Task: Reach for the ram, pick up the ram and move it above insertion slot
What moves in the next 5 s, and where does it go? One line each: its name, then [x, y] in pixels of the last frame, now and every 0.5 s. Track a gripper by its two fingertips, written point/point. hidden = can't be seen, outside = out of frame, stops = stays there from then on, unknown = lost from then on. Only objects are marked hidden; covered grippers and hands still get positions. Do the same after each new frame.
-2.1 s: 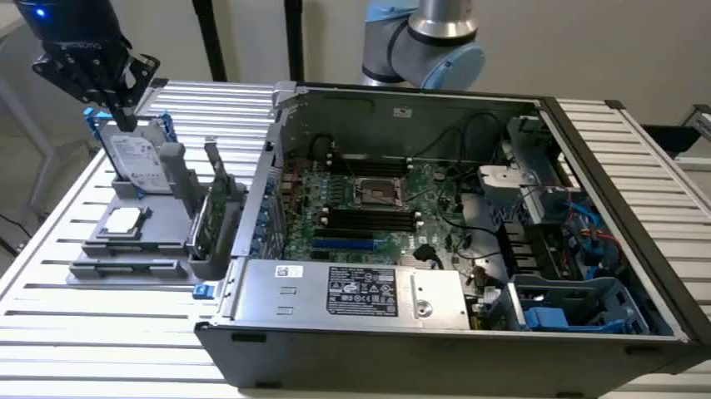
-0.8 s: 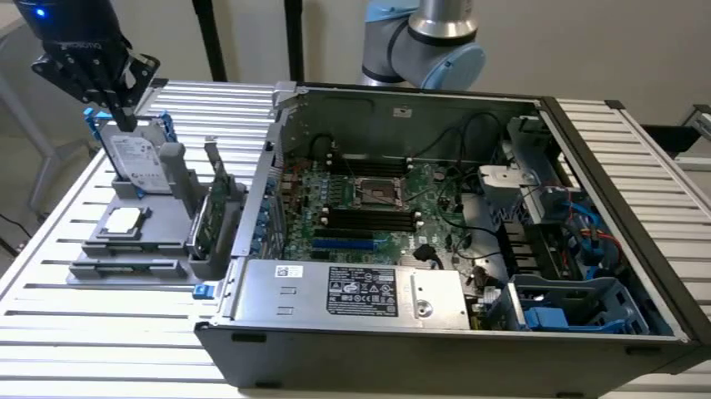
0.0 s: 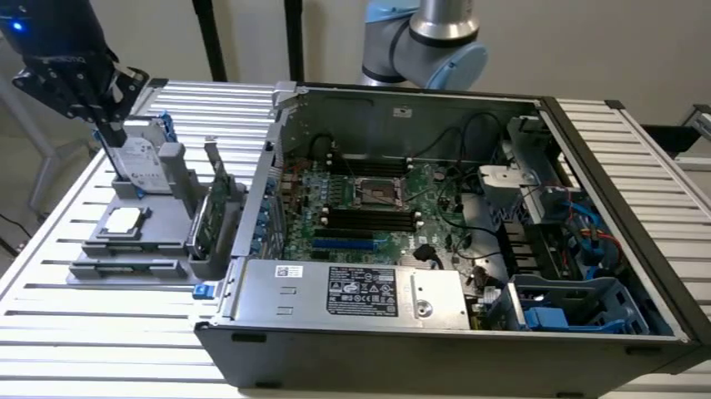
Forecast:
gripper: [122, 141]/[122, 141] [114, 153]/[113, 153] [104, 165]/[104, 165] [94, 172]/[93, 172] stops

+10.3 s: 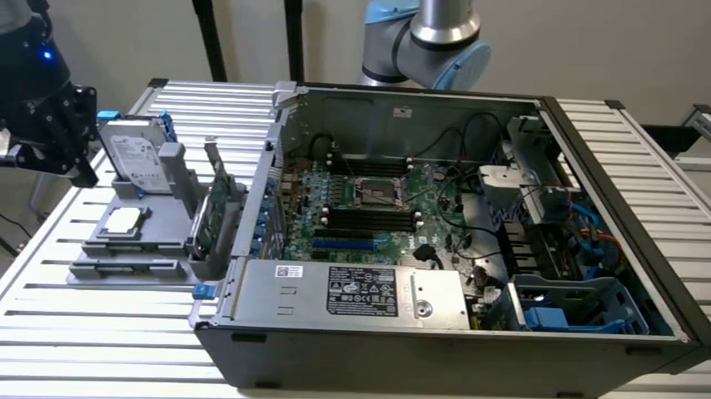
gripper: [89, 185]/[89, 185] [91, 186]/[91, 186] [96, 187]/[95, 187] [94, 186]/[93, 188] [99, 183]/[92, 196] [102, 187]/[94, 204] [104, 193]/[96, 210] [107, 199]/[99, 216] [108, 206]/[101, 223] [110, 212]/[103, 229] [112, 218]/[105, 235]

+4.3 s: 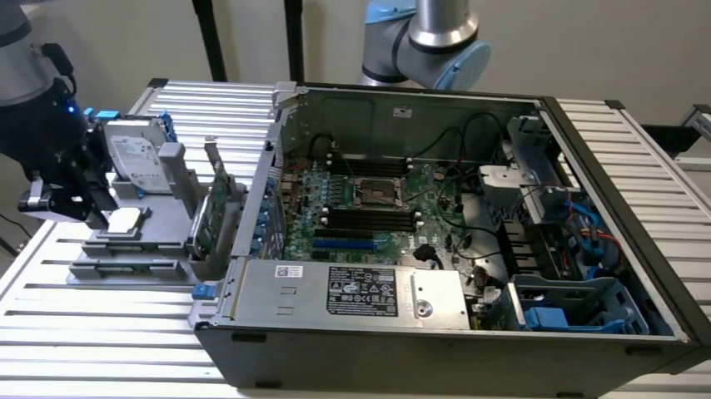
gripper: [109, 210]/[102, 227] [111, 215]/[104, 233] [113, 222]/[106, 239] [115, 228]/[108, 246] [117, 235]/[110, 252] [119, 240]/[112, 257] [122, 244]/[115, 261] [124, 248]/[118, 265] [127, 252]/[121, 269] [130, 255]/[124, 273] [133, 258]/[127, 275]

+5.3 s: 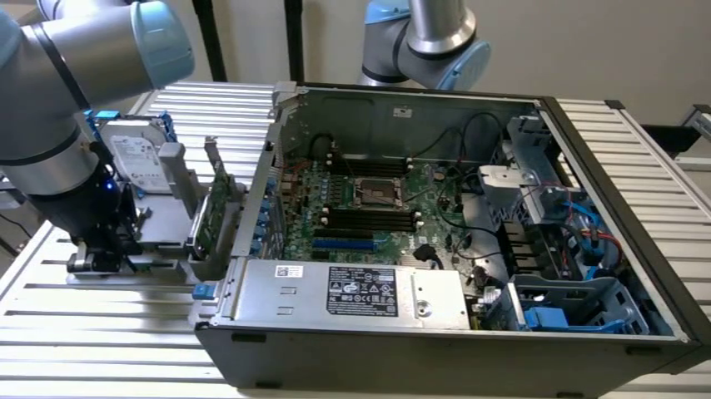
green RAM stick: [127, 268] [127, 268] [127, 268] [127, 268] [127, 268] [127, 268] [127, 264] [127, 260] [127, 255] [127, 247] [128, 235]
gripper: [134, 257]/[129, 274] [133, 258]/[127, 275] [134, 260]/[128, 277] [135, 260]/[129, 277] [133, 266]/[131, 272] [132, 268]/[132, 270] [132, 267]/[131, 270] [131, 266]/[130, 268] [129, 261]/[128, 264] [123, 252]/[122, 255] [120, 242]/[119, 245]

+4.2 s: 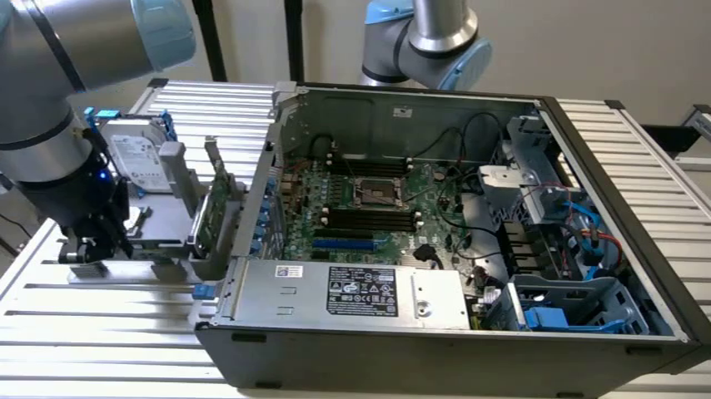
green RAM stick: [127, 254] [127, 242] [128, 231] [129, 219] [130, 207] [142, 196] [154, 183] [166, 170] [188, 168] [211, 166] [234, 164]
gripper: [127, 258]/[126, 261] [121, 249]/[120, 251] [120, 238]/[119, 241] [126, 227]/[124, 230] [135, 215]/[134, 218] [149, 202]/[148, 205] [164, 188]/[163, 190] [180, 173]/[180, 175] [200, 164]/[199, 167] [222, 163]/[222, 166] [245, 163]/[245, 166]

